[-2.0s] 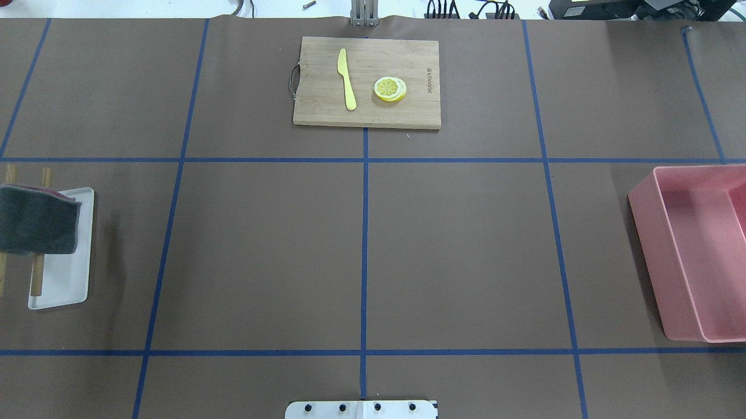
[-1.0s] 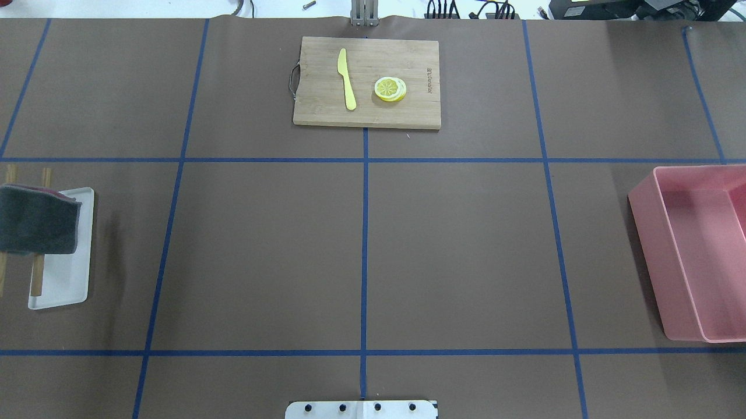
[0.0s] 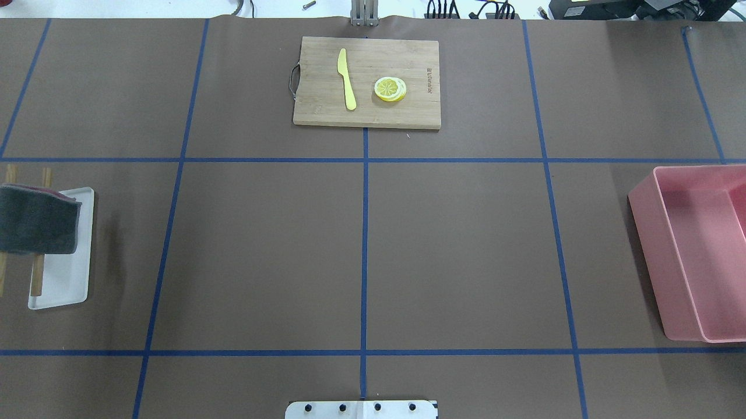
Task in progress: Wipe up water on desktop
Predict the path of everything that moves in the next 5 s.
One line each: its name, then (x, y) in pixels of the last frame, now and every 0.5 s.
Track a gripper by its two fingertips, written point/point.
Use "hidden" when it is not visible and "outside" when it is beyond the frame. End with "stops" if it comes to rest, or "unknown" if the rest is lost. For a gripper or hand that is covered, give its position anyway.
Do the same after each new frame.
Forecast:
dark grey cloth: (35, 220) (35, 220) (35, 220) (35, 220) (35, 220) (35, 219) (80, 194) (132, 166) (225, 152) (296, 163) (330, 174)
robot's left gripper: outside outside outside outside/(14, 197) outside/(15, 204) outside/(9, 207) (10, 209)/(11, 209) (71, 157)/(72, 157) (202, 128)/(203, 128) (278, 141)/(278, 141) (319, 152)/(319, 152)
robot's right gripper: outside outside outside outside outside outside (741, 173)/outside (666, 147)/(710, 148) (526, 163)/(573, 157) (402, 192)/(452, 175) (349, 228)/(399, 202)

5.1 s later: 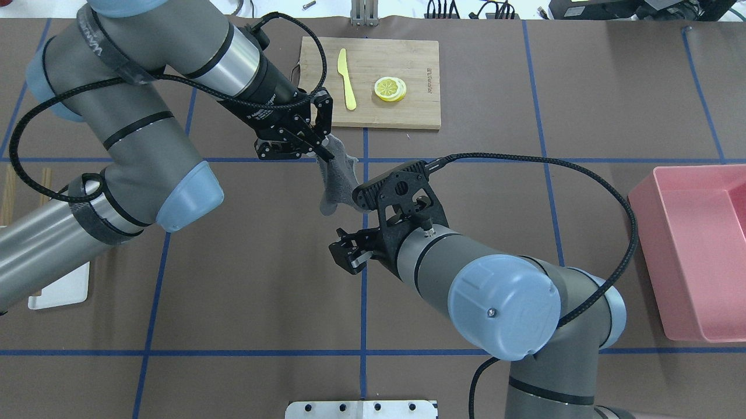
dark grey cloth: (339, 177) (341, 182) (344, 187) (356, 200) (381, 224) (405, 248) (433, 271) (473, 289) (444, 289) (419, 288) (473, 286)
robot's left gripper: (328, 156)/(329, 156) (346, 165)/(347, 164) (339, 174)/(340, 174) (333, 178)/(334, 177) (327, 178)/(328, 177) (255, 128)/(286, 93) (200, 92)/(235, 48) (189, 94)/(224, 53) (130, 79)/(166, 41) (86, 61)/(122, 24) (41, 64)/(78, 31)
robot's right gripper: (341, 233)/(390, 207) (317, 236)/(367, 209) (316, 231)/(366, 205) (320, 225)/(355, 208) (336, 220)/(339, 218) (402, 254)/(404, 254) (432, 298)/(434, 298) (488, 296)/(491, 296) (489, 293)/(491, 293) (404, 296)/(406, 296) (506, 291)/(509, 291)

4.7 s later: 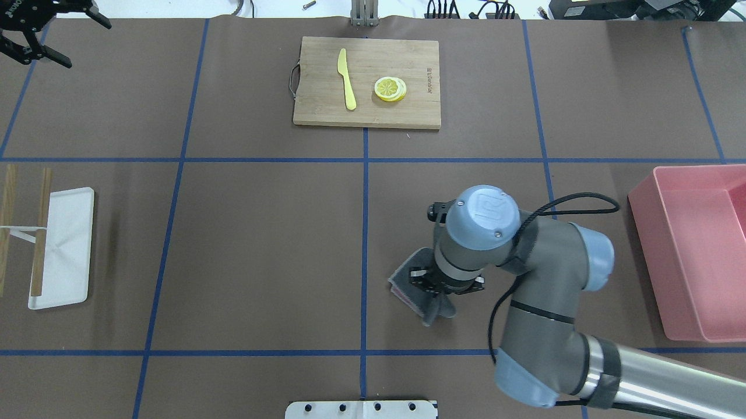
dark grey cloth: (423, 286) (511, 285) (438, 301) (425, 296) (561, 265) (688, 241) (739, 244) (722, 272) stops
robot's left gripper: (70, 62)/(106, 26) (27, 61)/(64, 29) outside/(3, 38) outside outside outside outside outside outside outside outside
robot's right gripper: (434, 294)/(437, 294) (536, 291)/(539, 291) (447, 307)/(449, 308) (432, 305)/(434, 305) (564, 270)/(566, 270) (733, 227)/(735, 228) outside outside outside outside outside

